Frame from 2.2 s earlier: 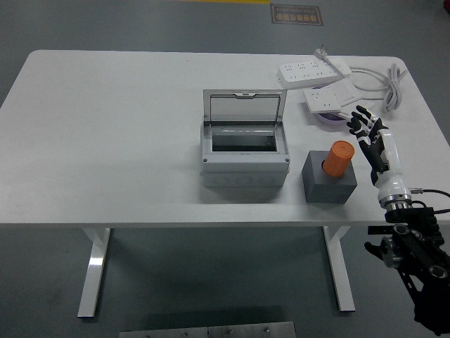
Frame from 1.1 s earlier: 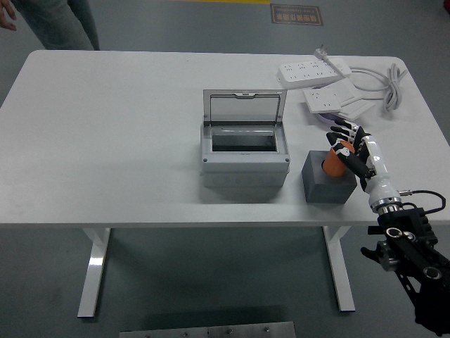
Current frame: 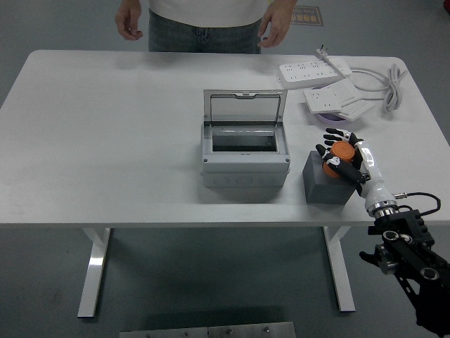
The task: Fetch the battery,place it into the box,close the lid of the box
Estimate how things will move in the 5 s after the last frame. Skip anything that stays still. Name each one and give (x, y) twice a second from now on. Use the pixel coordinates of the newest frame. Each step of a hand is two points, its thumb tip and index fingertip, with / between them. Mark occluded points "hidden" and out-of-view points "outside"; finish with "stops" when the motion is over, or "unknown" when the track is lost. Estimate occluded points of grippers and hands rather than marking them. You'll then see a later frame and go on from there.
orange cylindrical battery: (338, 160) (340, 161) (340, 162) (340, 163) (340, 164) (340, 163) (340, 163) (340, 162) (347, 157) (353, 144) (346, 123)
black and white robot hand: (318, 146)/(328, 130) (319, 147)/(329, 131) (322, 147)/(329, 131) (324, 147)/(329, 131) (325, 145)/(327, 130) (325, 143)/(326, 129) (324, 142)/(325, 128) (325, 142)/(326, 128) (333, 135)/(332, 126) (340, 126)/(338, 117) (329, 110)/(326, 100)
human hand on the left: (134, 32)/(141, 35) (223, 67)/(219, 80) (231, 88)/(230, 107) (231, 96)/(230, 116) stops
human hand on the right: (259, 35)/(259, 45) (245, 86)/(249, 99) (243, 88)/(247, 112) (243, 88)/(247, 116) stops

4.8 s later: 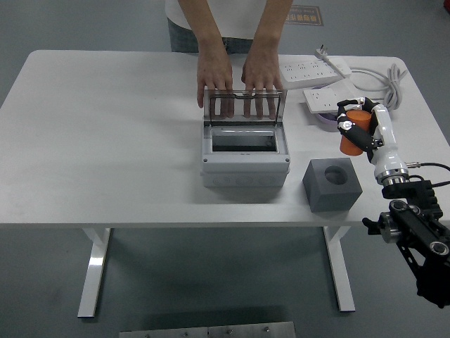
orange cylindrical battery: (355, 132) (332, 110) (292, 113) (260, 126) (249, 125) (245, 122) (245, 128) (246, 129) (247, 131) (255, 139) (258, 142)
black and white robot hand: (342, 118)/(340, 106) (309, 99)/(305, 91) (265, 111)/(262, 103) (236, 131)/(233, 120) (225, 130)/(222, 119) (222, 129)/(218, 118) (221, 133)/(217, 123) (221, 133)/(217, 124) (220, 134)/(218, 125) (217, 137)/(217, 127) (215, 137)/(218, 127)
human hand on the right: (243, 85)/(247, 116) (244, 85)/(247, 116) (245, 85)/(247, 116) (245, 85)/(247, 116) (245, 85)/(247, 116) (245, 85)/(247, 116) (245, 85)/(247, 116) (245, 85)/(247, 116) (245, 85)/(247, 116) (245, 85)/(247, 116) (256, 91)/(259, 118)

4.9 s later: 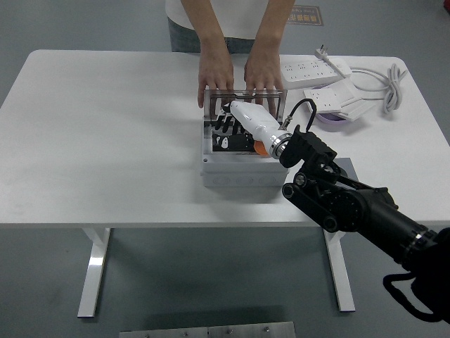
orange cylindrical battery: (257, 142) (259, 143) (261, 144) (246, 145) (250, 146) stops
black and white robot hand: (215, 138)/(217, 127) (216, 132)/(223, 124) (221, 127)/(228, 118) (229, 116)/(234, 110) (246, 73)/(253, 70) (260, 48)/(266, 45) (241, 54)/(255, 51) (229, 67)/(242, 65) (222, 85)/(235, 81) (221, 95)/(234, 90) (229, 103)/(241, 99)
human hand on the right: (245, 85)/(247, 116) (298, 115)/(307, 127) (288, 123)/(291, 138) (299, 114)/(305, 125) (250, 88)/(253, 115) (249, 88)/(248, 116) (250, 88)/(249, 117) (250, 88)/(248, 116) (250, 87)/(248, 116) (249, 87)/(248, 115) (248, 87)/(249, 111)

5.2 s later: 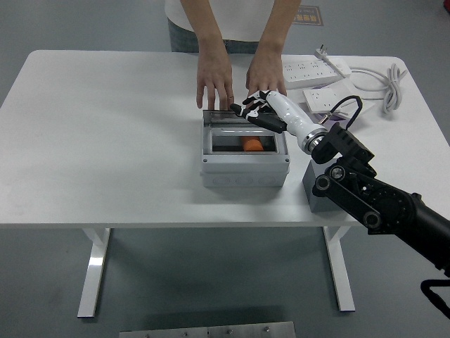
transparent hinged box lid: (244, 118) (245, 120) (245, 122) (245, 121) (245, 128) (246, 137) stops
black and white robot hand: (233, 106)/(244, 103) (236, 112)/(247, 110) (235, 114)/(246, 111) (230, 111)/(244, 107) (228, 107)/(243, 107) (253, 103)/(262, 97) (313, 82)/(304, 62) (391, 60)/(372, 65) (420, 65)/(403, 72) (420, 70)/(403, 74) (426, 68)/(409, 71)
human hand on the right: (247, 87)/(249, 110) (248, 87)/(248, 110) (247, 86)/(247, 112) (246, 85)/(247, 111) (246, 85)/(247, 111) (220, 73)/(221, 94) (153, 41)/(156, 52) outside outside outside outside

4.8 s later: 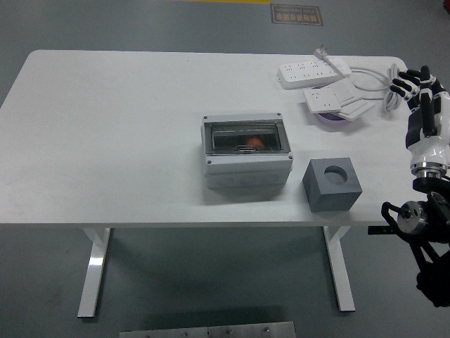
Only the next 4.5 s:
black and white robot hand: (425, 69)/(408, 72) (429, 67)/(412, 70) (432, 65)/(415, 67) (437, 62)/(420, 64) (439, 63)/(421, 66) (440, 64)/(423, 66) (442, 65)/(426, 66) (444, 66)/(428, 67) (446, 66)/(430, 67) (448, 66)/(432, 67)

